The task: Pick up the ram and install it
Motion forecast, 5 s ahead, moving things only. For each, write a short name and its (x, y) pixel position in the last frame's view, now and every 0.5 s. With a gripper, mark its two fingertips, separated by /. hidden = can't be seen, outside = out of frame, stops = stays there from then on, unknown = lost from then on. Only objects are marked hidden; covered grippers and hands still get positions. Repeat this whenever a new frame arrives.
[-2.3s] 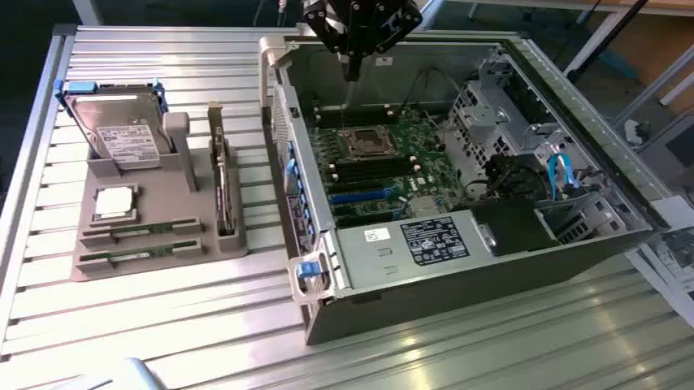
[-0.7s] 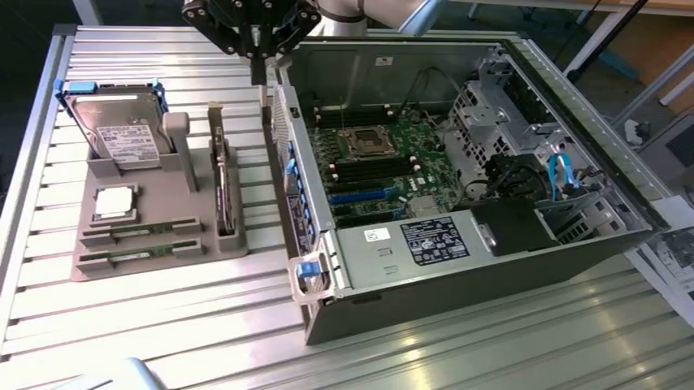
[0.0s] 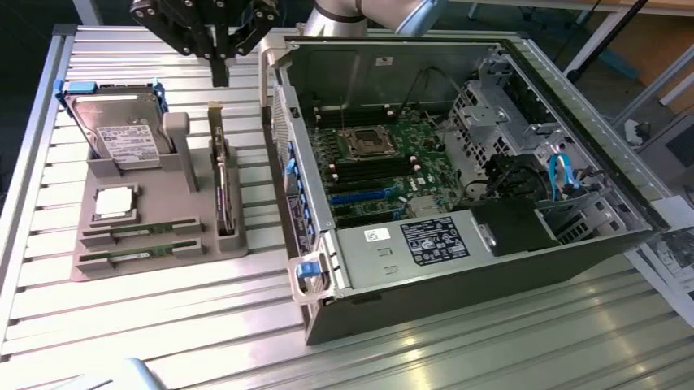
gripper: (200, 111)/(200, 111) (171, 109)/(171, 109) (152, 107)/(152, 107) (137, 107)/(137, 107) (124, 106)/(124, 106) (122, 108)/(122, 108) (118, 114)/(118, 114) (112, 121)/(112, 121) (106, 129)/(106, 129) (99, 138)/(99, 138) (90, 149)/(90, 149)

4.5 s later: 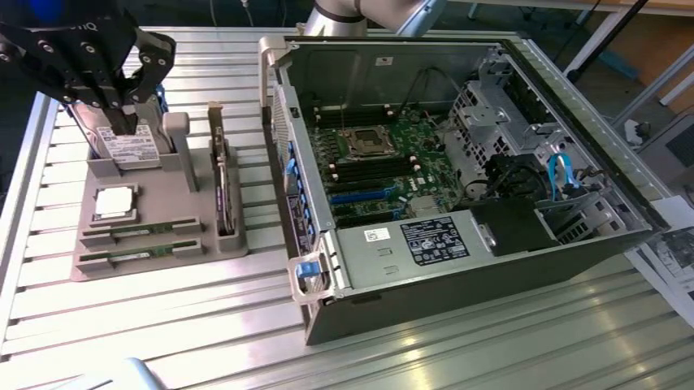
gripper: (99, 138)/(99, 138) (90, 149)/(90, 149) (81, 162)/(80, 162) stops

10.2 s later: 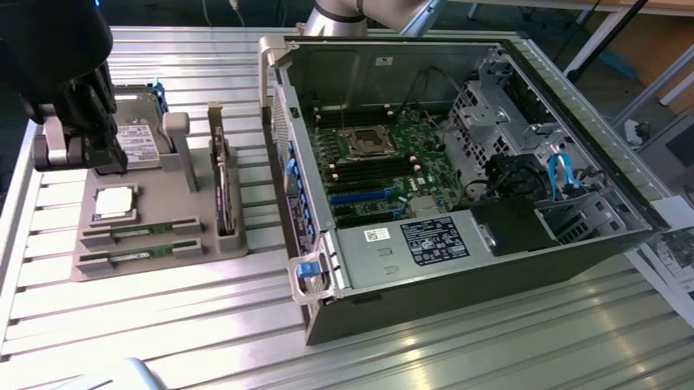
gripper: (75, 168)/(75, 168) (76, 167)/(75, 169) (82, 159)/(68, 177) (82, 160)/(68, 177) (85, 166)/(72, 184) (89, 174)/(77, 192) (94, 184)/(82, 201) (98, 192)/(87, 210) (101, 199)/(90, 217) (104, 205)/(93, 222) (106, 210)/(96, 228)

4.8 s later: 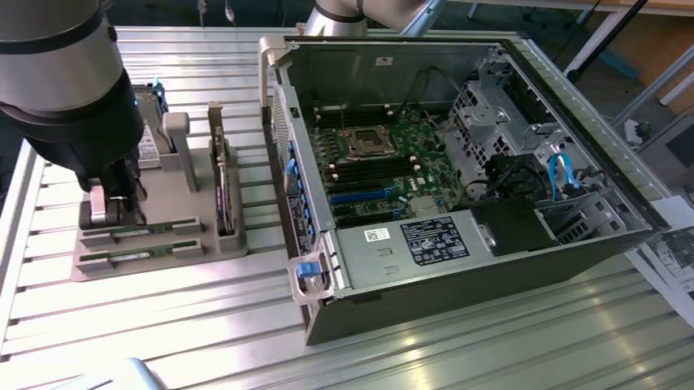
gripper: (106, 208)/(95, 226) (108, 214)/(98, 232) (112, 220)/(102, 238) (115, 226)/(105, 244) (118, 232)/(109, 249) (121, 237)/(112, 255) (124, 244)/(115, 261) (127, 248)/(118, 265) (130, 254)/(122, 271) (132, 259)/(124, 276) (128, 260)/(120, 277)

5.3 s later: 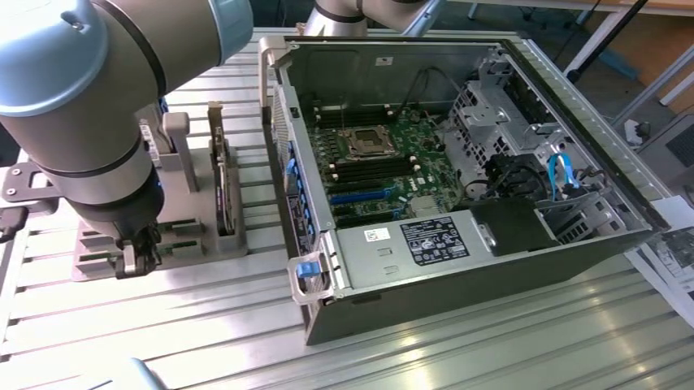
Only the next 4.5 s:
green RAM stick: (140, 253) (140, 253) (140, 253) (140, 253) (140, 253) (140, 253) (138, 252) (132, 247) (127, 242) (121, 237)
gripper: (128, 260)/(120, 277) (125, 259)/(117, 276) (125, 259)/(117, 276) (123, 263)/(118, 273) (121, 267)/(120, 269) (121, 267)/(120, 269) (121, 266)/(120, 269) (118, 261)/(116, 263) (114, 255)/(113, 257) (109, 246)/(107, 248)

